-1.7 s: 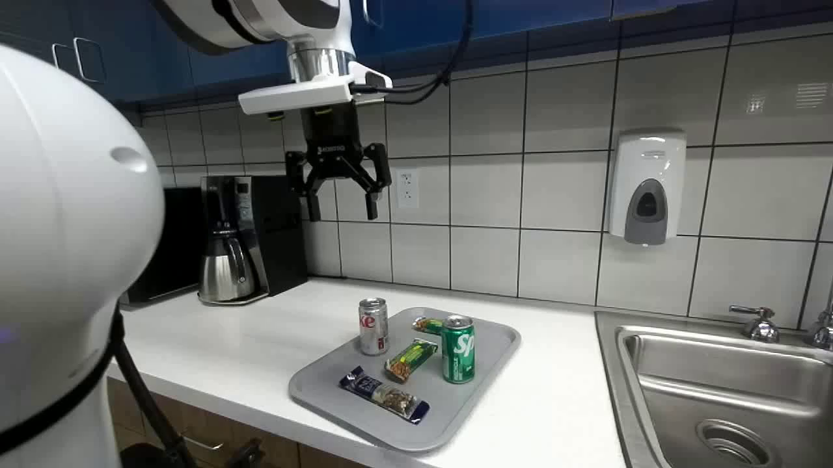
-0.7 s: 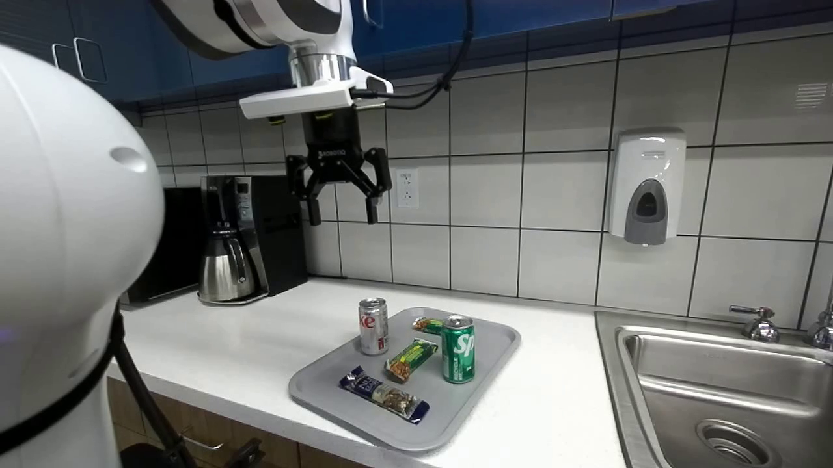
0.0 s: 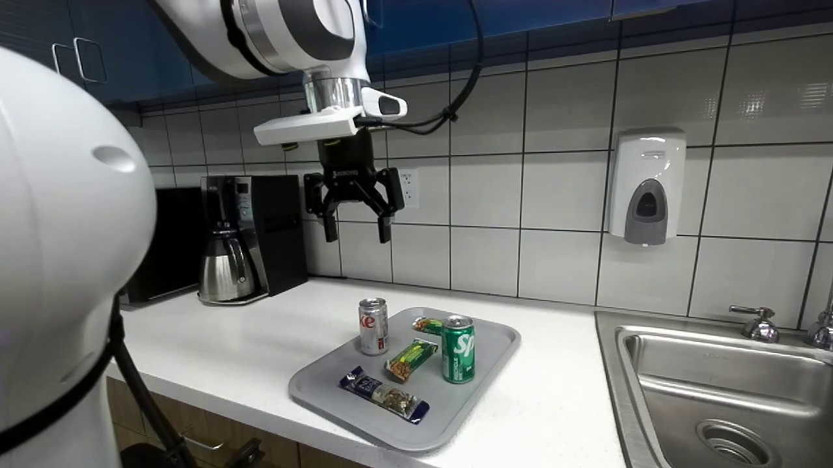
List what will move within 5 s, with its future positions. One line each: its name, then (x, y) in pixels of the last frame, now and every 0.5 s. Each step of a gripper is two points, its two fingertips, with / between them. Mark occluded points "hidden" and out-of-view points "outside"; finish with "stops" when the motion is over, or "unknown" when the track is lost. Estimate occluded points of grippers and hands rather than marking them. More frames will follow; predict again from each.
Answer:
gripper: (386, 241)/(335, 242) (395, 259)/(349, 256) (394, 276)/(355, 270) (388, 294)/(357, 283) (384, 305)/(360, 291) (383, 317)/(365, 301) (383, 327)/(370, 307) (380, 345)/(373, 323) (383, 366)/(381, 342) (382, 385)/(385, 358) (374, 400)/(381, 370)

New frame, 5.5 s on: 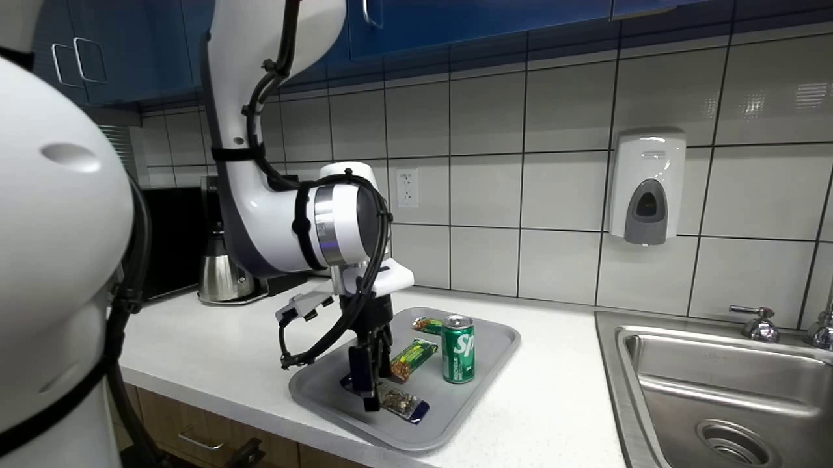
dark blue snack bar: (384, 395) (384, 395) (384, 395) (384, 395) (382, 396) (381, 396) (380, 395) (375, 383) (372, 358) (368, 335) (365, 316)
gripper: (375, 408)/(383, 377) (376, 414)/(384, 382) (377, 416)/(386, 384) (377, 417)/(386, 384) (381, 411)/(386, 392) (384, 407)/(387, 395) (384, 406)/(387, 394) (379, 394)/(382, 382) (377, 367)/(378, 356) (372, 343)/(373, 333) (370, 324)/(370, 314)

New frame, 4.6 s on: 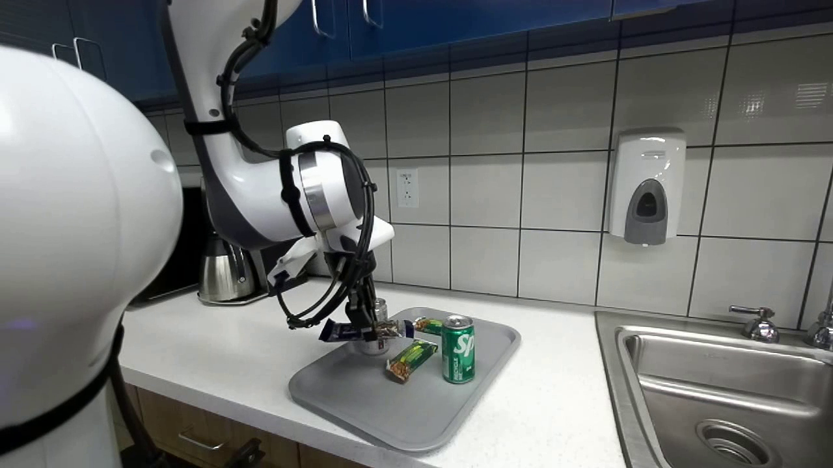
dark blue snack bar: (367, 330) (365, 312) (361, 299) (358, 287) (344, 281) (327, 284) (311, 290) (298, 297) (292, 305) (289, 314) (287, 323)
gripper: (372, 339)/(372, 329) (370, 320)/(370, 310) (370, 304)/(370, 294) (364, 293)/(362, 284) (351, 286)/(348, 278) (334, 289)/(329, 281) (319, 294)/(313, 287) (306, 300)/(299, 294) (299, 307)/(292, 302) (295, 316)/(287, 310) (297, 324)/(288, 319)

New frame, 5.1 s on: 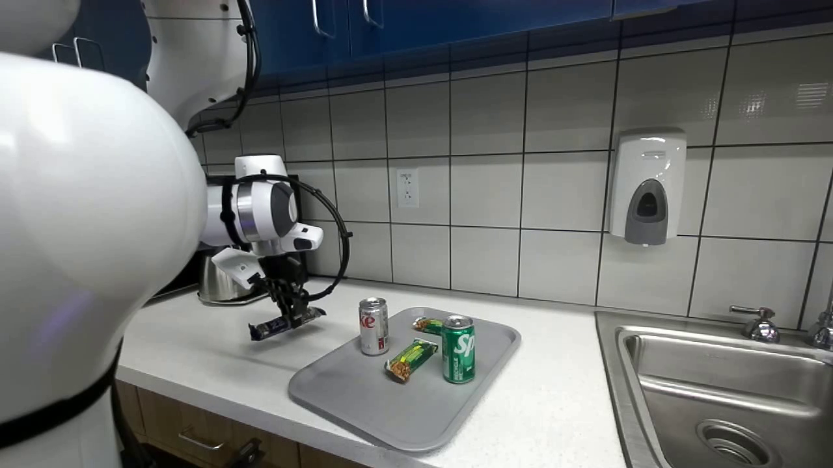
dark blue snack bar: (286, 324) (288, 329) (289, 334) (290, 339) stops
gripper: (297, 325)/(289, 320) (298, 329)/(290, 325) (300, 335)/(291, 331) (300, 340)/(290, 336) (307, 337)/(284, 328) (310, 327)/(284, 316) (320, 308)/(295, 298) (331, 289)/(305, 279) (347, 275)/(323, 265) (368, 269)/(343, 259) (388, 269)/(361, 260)

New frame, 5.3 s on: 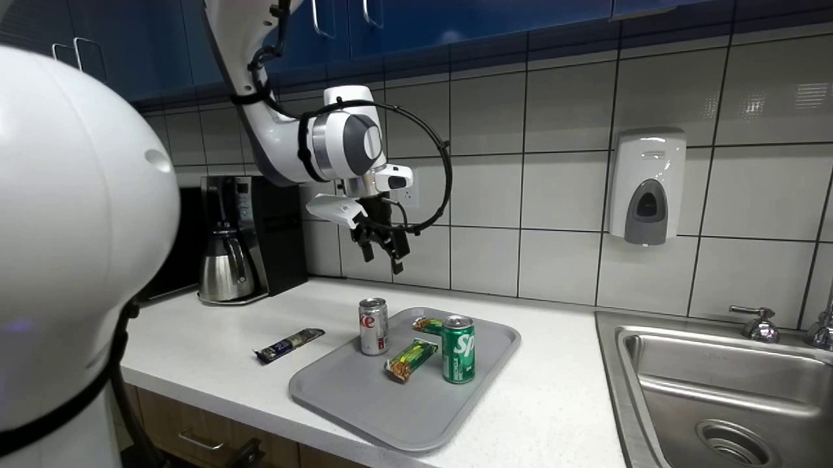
gripper: (398, 271)/(370, 261) (418, 278)/(386, 268) (432, 286)/(397, 276) (435, 295)/(400, 284) (435, 302)/(400, 291) (434, 310)/(399, 299) (434, 319)/(399, 308) (435, 325)/(400, 315) (434, 332)/(399, 321) stops

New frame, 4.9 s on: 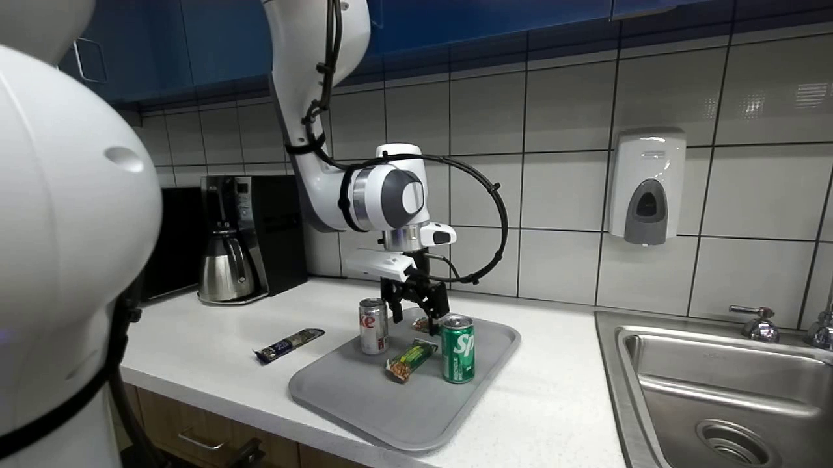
gripper: (434, 333)/(399, 323) (434, 333)/(399, 323) (437, 332)/(402, 322) (437, 326)/(403, 316) (436, 314)/(402, 305) (436, 311)/(402, 303) (436, 312)/(402, 303) (436, 312)/(402, 303) (453, 308)/(419, 301) (445, 304)/(414, 299) (435, 311)/(406, 304)

